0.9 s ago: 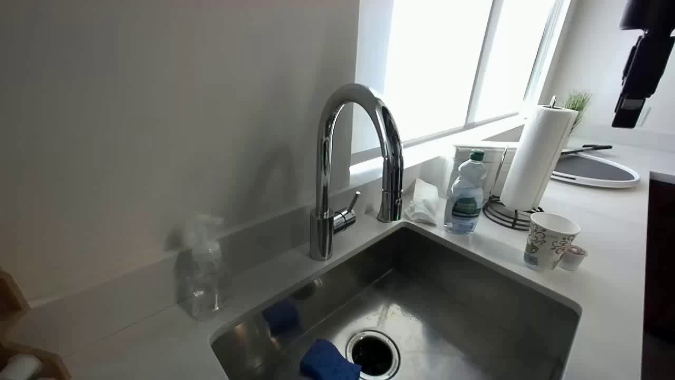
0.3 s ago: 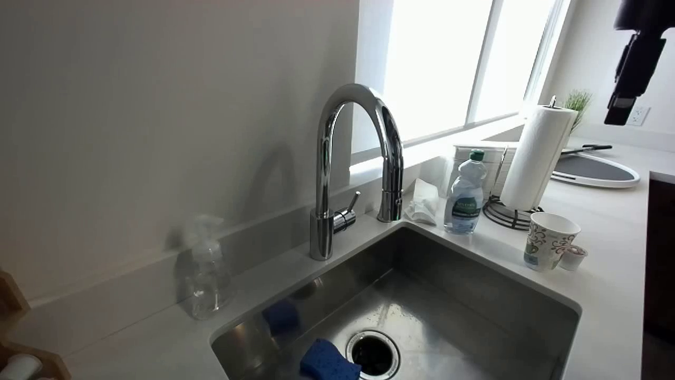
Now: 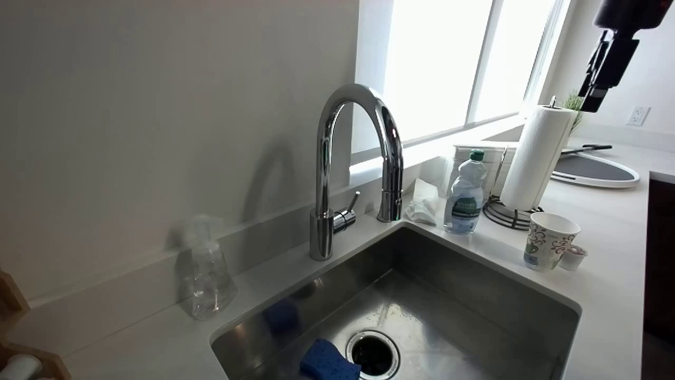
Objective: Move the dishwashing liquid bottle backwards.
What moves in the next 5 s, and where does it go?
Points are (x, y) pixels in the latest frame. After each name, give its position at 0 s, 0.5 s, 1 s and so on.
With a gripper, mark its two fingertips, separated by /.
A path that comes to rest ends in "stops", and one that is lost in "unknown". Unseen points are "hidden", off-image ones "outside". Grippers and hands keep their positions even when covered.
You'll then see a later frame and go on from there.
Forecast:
gripper: (584, 97)/(588, 111) (540, 110)/(543, 123) (528, 116)/(530, 128) (519, 123)/(513, 134) (504, 137)/(493, 148) (492, 146)/(479, 156) (486, 150)/(474, 157) (481, 152)/(469, 157) (477, 158)/(466, 162) (481, 157)/(471, 160) (482, 157)/(474, 160)

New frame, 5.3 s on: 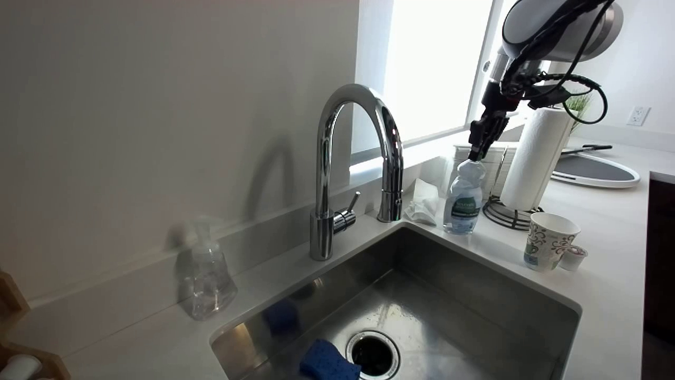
dishwashing liquid bottle with green cap: (464, 194) (432, 174) (408, 173) (402, 179) (389, 187) (373, 189) (363, 189) stops
gripper: (480, 158)/(473, 160) (448, 134)/(445, 138) (419, 132)/(419, 137) (415, 136)/(416, 141) (399, 148)/(400, 153) (383, 148)/(383, 153) (372, 152)/(372, 157) (366, 139)/(366, 149) (381, 135)/(374, 143) (438, 128)/(422, 135) (524, 119)/(495, 123)

